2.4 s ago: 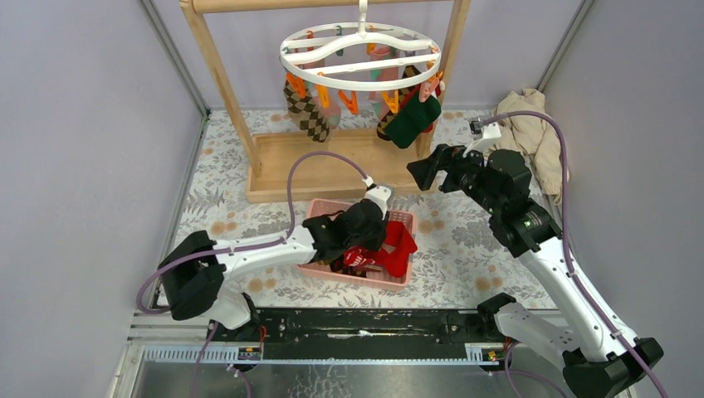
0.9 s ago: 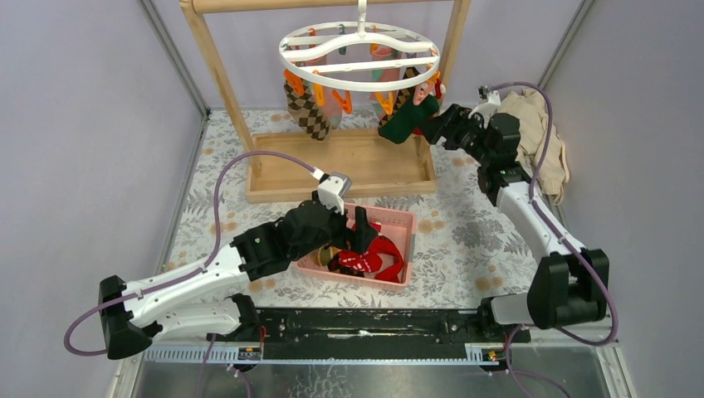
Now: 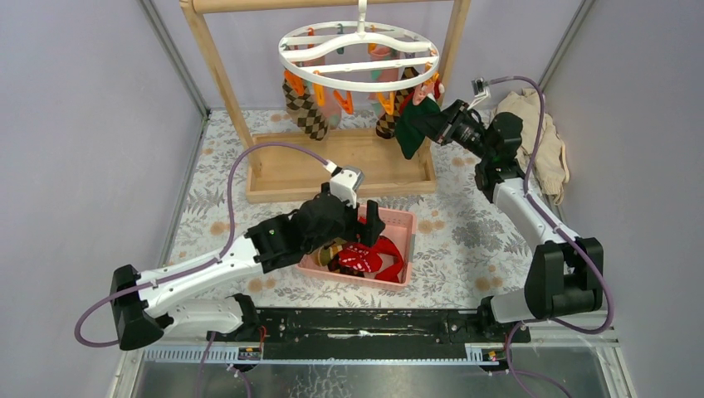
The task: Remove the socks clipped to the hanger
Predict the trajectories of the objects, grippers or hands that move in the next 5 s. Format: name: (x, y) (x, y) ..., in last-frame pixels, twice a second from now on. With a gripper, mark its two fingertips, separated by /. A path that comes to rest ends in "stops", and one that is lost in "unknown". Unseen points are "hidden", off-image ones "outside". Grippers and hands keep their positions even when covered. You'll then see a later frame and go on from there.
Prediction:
dark green sock: (415, 125) (402, 140) (379, 150) (364, 157) (370, 160) (387, 156) (394, 161) (396, 164) stops
red Santa sock: (425, 104) (422, 108) (411, 122) (400, 133) (400, 131) (409, 128) stops
robot's left gripper: (355, 211)/(384, 223) (349, 183)/(378, 192) (349, 182)/(378, 192) (342, 178)/(371, 189) (344, 176)/(372, 187) (352, 142)/(380, 153) (376, 135)/(405, 145) (374, 120)/(405, 129) (377, 113)/(409, 120) (372, 105)/(401, 109) (371, 97)/(399, 100)
robot's right gripper: (410, 119)/(411, 119) (408, 131)/(408, 131) (370, 150)/(370, 150) (355, 155)/(356, 155) (362, 162)/(363, 162) (377, 158)/(379, 158) (384, 160)/(386, 160) (386, 162)/(388, 161) stops

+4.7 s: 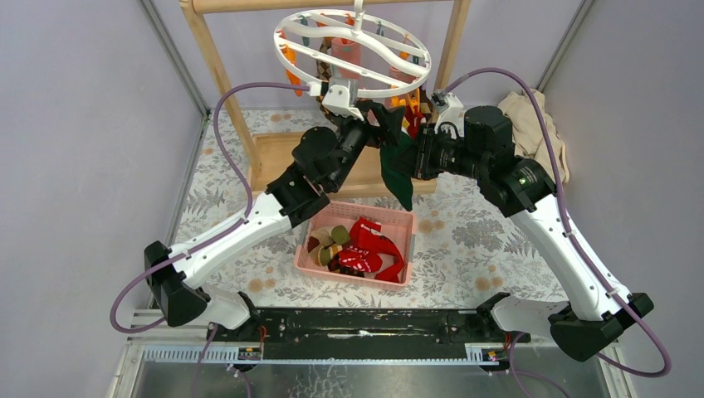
dark green sock: (398, 167) (398, 168) (398, 169) (398, 176) (399, 201) (396, 225) (391, 246) (389, 253) (387, 253) (390, 255) (370, 251)
red Santa sock: (412, 131) (409, 132) (408, 132) (404, 132) (398, 136) (400, 136) (407, 133) (417, 117) (426, 105) stops
robot's left gripper: (369, 98)/(398, 102) (373, 97)/(400, 101) (383, 95)/(398, 97) (384, 94)/(393, 95) (378, 92)/(397, 95) (368, 104)/(395, 110) (352, 133)/(381, 140) (328, 174)/(355, 181) (317, 195)/(342, 200) (314, 203)/(340, 208) (313, 204)/(339, 208)
robot's right gripper: (389, 163)/(391, 163) (388, 164)/(390, 163) (388, 164)/(390, 164) (389, 174)/(391, 174) (388, 197)/(390, 197) (383, 217)/(385, 217) (376, 239)/(380, 239) (370, 252)/(375, 250) (364, 235)/(384, 226) (360, 244)/(379, 235) (342, 255)/(360, 246)

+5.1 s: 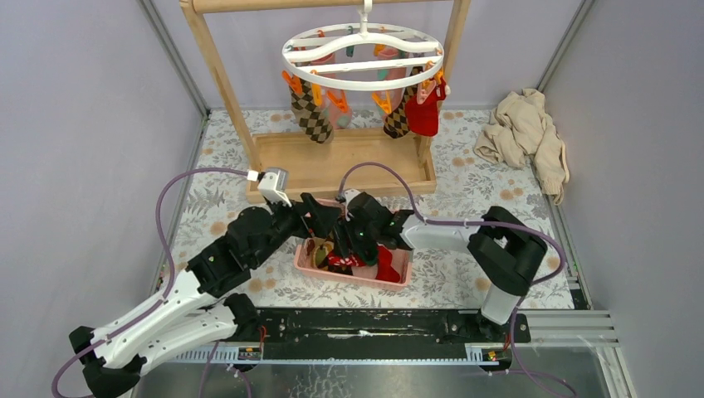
white round clip hanger: (363, 58) (364, 58) (365, 58) (365, 58) (365, 58) (365, 58) (365, 58) (365, 58) (364, 58) (354, 56) (346, 53)
dark green sock: (365, 250) (372, 255) (379, 259) (384, 259) (385, 255) stops
red Santa sock: (426, 107) (426, 106) (426, 105) (427, 104) (427, 104) (427, 104) (426, 104) (421, 107) (417, 114) (395, 137) (356, 158)
robot's right gripper: (335, 252)/(353, 243) (343, 250)/(361, 239) (360, 263)/(380, 252) (371, 255)/(393, 243) (369, 211)/(395, 199) (418, 157)/(443, 160) (421, 118)/(441, 122) (422, 115)/(427, 116) (424, 131)/(424, 131) (389, 159)/(389, 159) (348, 183)/(348, 183)

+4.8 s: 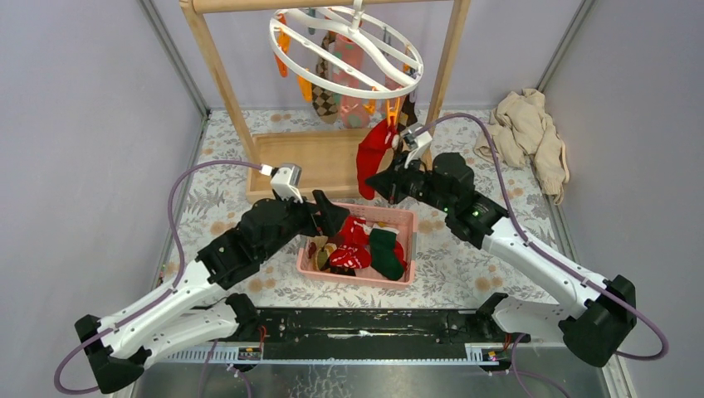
red Santa sock: (375, 156) (320, 159) (276, 152) (266, 137) (347, 130) (353, 149) (385, 145) (382, 144) stops
robot's left gripper: (322, 206)/(348, 209) (303, 206)/(330, 208) (282, 213)/(310, 212) (278, 216)/(306, 214) (282, 217)/(310, 214) (291, 216)/(320, 213) (306, 212)/(335, 211) (308, 211)/(337, 211) (315, 203)/(344, 203) (332, 179)/(361, 180) (352, 152)/(381, 155)
robot's right gripper: (367, 179)/(367, 179) (299, 188)/(299, 188) (252, 175)/(252, 175) (241, 158)/(241, 158) (269, 192)/(283, 177) (326, 198)/(340, 178) (398, 171)/(418, 165) (387, 164)/(403, 156) (369, 172)/(383, 166) (378, 168)/(381, 167) (382, 170)/(382, 170)

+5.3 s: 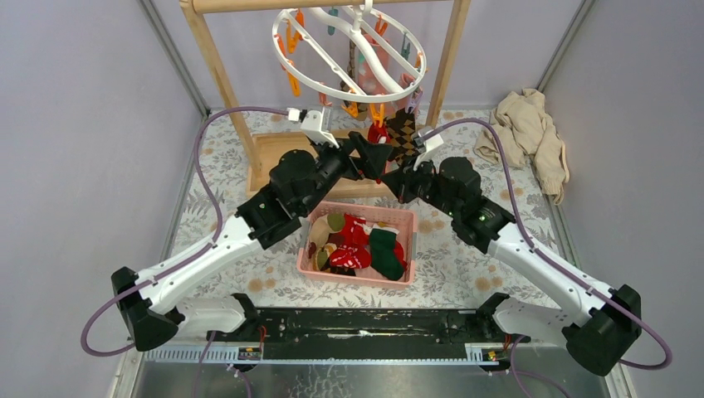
red Santa sock: (380, 150) (381, 150) (381, 151) (385, 153) (391, 154) (393, 154) (394, 153) (396, 152) (396, 158) (395, 160) (385, 177)
robot's left gripper: (358, 139)/(389, 142) (364, 128)/(395, 130) (354, 124)/(385, 126) (355, 127)/(386, 128) (366, 122)/(395, 122) (374, 114)/(395, 114) (375, 108)/(386, 108) (376, 107)/(384, 107) (369, 106)/(389, 105) (372, 104)/(387, 103) (375, 102)/(383, 102)
robot's right gripper: (382, 176)/(382, 176) (381, 183)/(394, 176) (371, 169)/(386, 164) (381, 160)/(381, 160) (386, 166)/(386, 166) (387, 166)/(387, 166) (387, 167)/(387, 167) (389, 168)/(389, 168) (390, 172)/(390, 172) (389, 176)/(389, 176) (390, 181)/(390, 181)

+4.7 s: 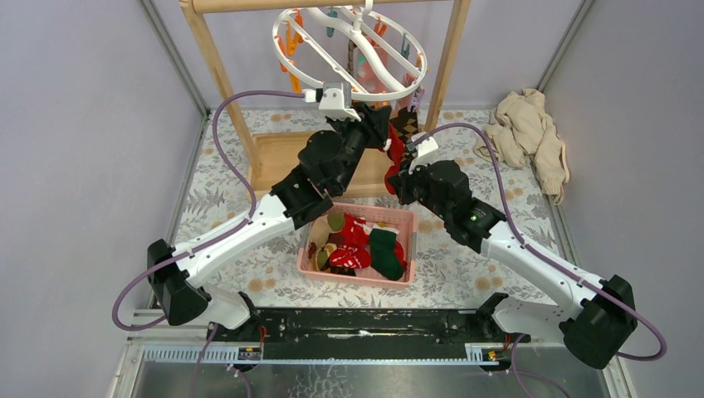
red Santa sock: (395, 159) (379, 189) (363, 219) (358, 233) (355, 242) (354, 244) (353, 244) (355, 244) (358, 244) stops
robot's left gripper: (375, 103)/(384, 103) (375, 102)/(383, 102) (350, 110)/(382, 108) (333, 146)/(363, 147) (308, 190)/(334, 191) (307, 200)/(334, 200) (309, 212)/(335, 212) (309, 232)/(334, 232) (307, 234)/(330, 235) (310, 239)/(335, 239) (314, 242)/(339, 242)
robot's right gripper: (389, 178)/(389, 178) (390, 188)/(390, 188) (375, 220)/(375, 220) (371, 243)/(371, 243) (369, 243)/(383, 234) (353, 237)/(369, 226) (356, 250)/(373, 239) (366, 249)/(391, 236) (396, 227)/(421, 224) (410, 205)/(433, 208) (406, 210)/(429, 211)

